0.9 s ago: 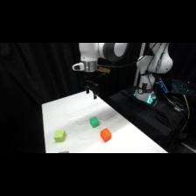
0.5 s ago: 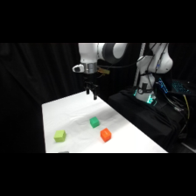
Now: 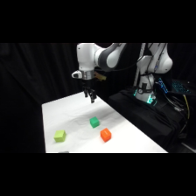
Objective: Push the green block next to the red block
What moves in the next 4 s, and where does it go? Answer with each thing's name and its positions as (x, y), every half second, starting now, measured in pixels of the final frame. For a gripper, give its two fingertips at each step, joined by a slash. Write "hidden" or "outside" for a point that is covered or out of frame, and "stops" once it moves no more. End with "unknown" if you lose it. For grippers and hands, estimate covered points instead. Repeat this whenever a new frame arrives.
green block: (95, 122) (95, 122) (96, 124) (96, 125) (100, 130) (102, 132) stops
red block: (106, 135) (106, 135) (106, 135) (106, 135) (107, 136) (109, 138) stops
robot gripper: (86, 97)/(92, 103) (86, 104)/(92, 109) (87, 109)/(93, 114) (88, 113)/(95, 119) (91, 119)/(99, 126) (92, 121)/(101, 128) (93, 119)/(102, 126) (92, 113)/(101, 120) (91, 107)/(100, 114)

